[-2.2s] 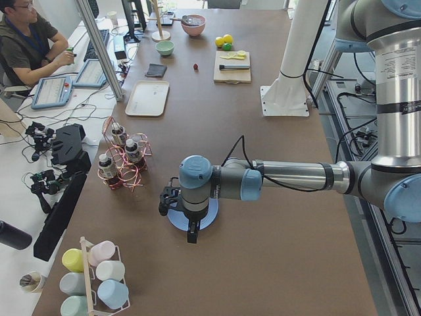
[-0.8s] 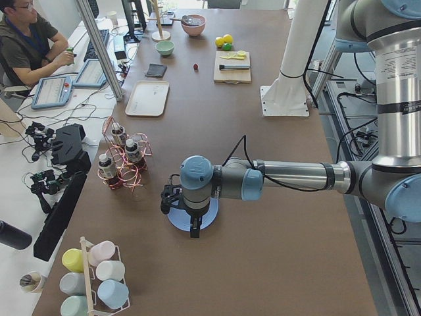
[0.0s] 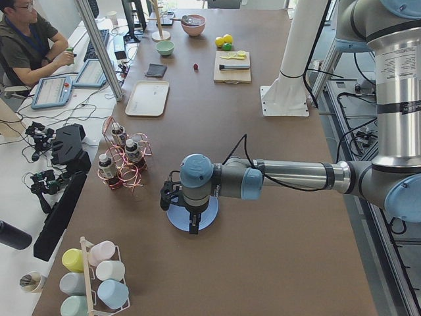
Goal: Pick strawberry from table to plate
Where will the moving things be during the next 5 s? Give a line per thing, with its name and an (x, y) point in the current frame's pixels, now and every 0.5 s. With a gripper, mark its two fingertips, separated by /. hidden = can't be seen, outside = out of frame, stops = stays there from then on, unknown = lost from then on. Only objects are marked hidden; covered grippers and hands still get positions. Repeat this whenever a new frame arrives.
blue plate: (193, 207) (193, 207) (193, 207) (193, 207) (193, 207) (193, 207) (193, 207) (193, 207) (193, 187) (193, 162) (193, 138)
robot's left gripper: (195, 229)/(198, 205) (192, 224)/(195, 201) (184, 235)/(188, 213) (182, 237)/(186, 216) (184, 241)/(189, 220) (186, 243)/(191, 223) (188, 242)/(193, 224) (190, 236)/(191, 229) (189, 228)/(189, 226) (185, 197)/(186, 196) (195, 154)/(195, 153)
robot's right gripper: (214, 3)/outside (214, 4)/outside (212, 8)/(209, 4) (212, 11)/(209, 7) (212, 13)/(209, 10) (213, 14)/(209, 10) (213, 14)/(209, 10) (213, 14)/(209, 10) (212, 13)/(207, 10) (205, 15)/(201, 11) (202, 34)/(200, 30)

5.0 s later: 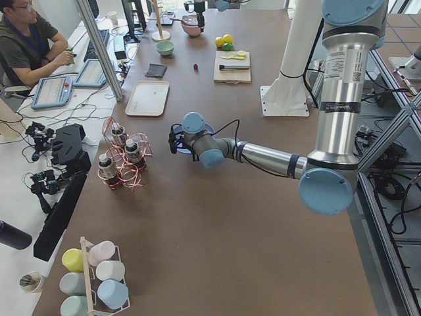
blue plate: (193, 138) (202, 122) (210, 107) (217, 95) stops
red strawberry: (195, 66) (195, 66) (195, 66) (195, 66) hidden hidden hidden hidden (218, 94) stops
robot's left gripper: (195, 154)/(195, 153) (203, 124)/(203, 124) (216, 111)/(216, 110) (223, 109)/(223, 108) (224, 109)/(224, 108) (225, 111)/(222, 103) (209, 117)/(206, 105) (192, 138)/(192, 126) (188, 148)/(189, 135) stops
robot's right gripper: (202, 34)/(200, 30) (199, 51)/(197, 46) (196, 62)/(195, 56) (196, 68)/(195, 62) (197, 70)/(196, 65) (194, 69)/(194, 66) (193, 71)/(193, 69) (207, 86)/(207, 84) (218, 97)/(217, 94) (218, 99)/(218, 96) (218, 99)/(217, 92)

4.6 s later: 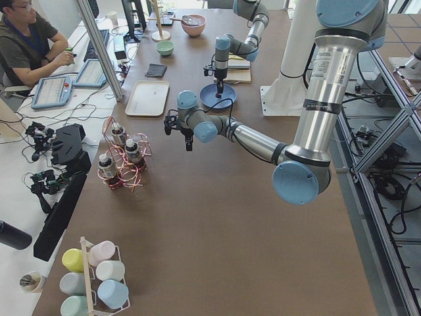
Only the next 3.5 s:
robot's left gripper: (189, 151)/(190, 138) (189, 150)/(189, 136) (180, 158)/(181, 143) (166, 196)/(172, 177) (180, 232)/(185, 208) (189, 243)/(194, 217) (192, 245)/(196, 219) (192, 245)/(196, 219)
robot's right gripper: (219, 99)/(218, 96) (217, 96)/(216, 90) (203, 66)/(202, 60) (197, 32)/(195, 27) (204, 6)/(201, 2) (209, 2)/outside stops

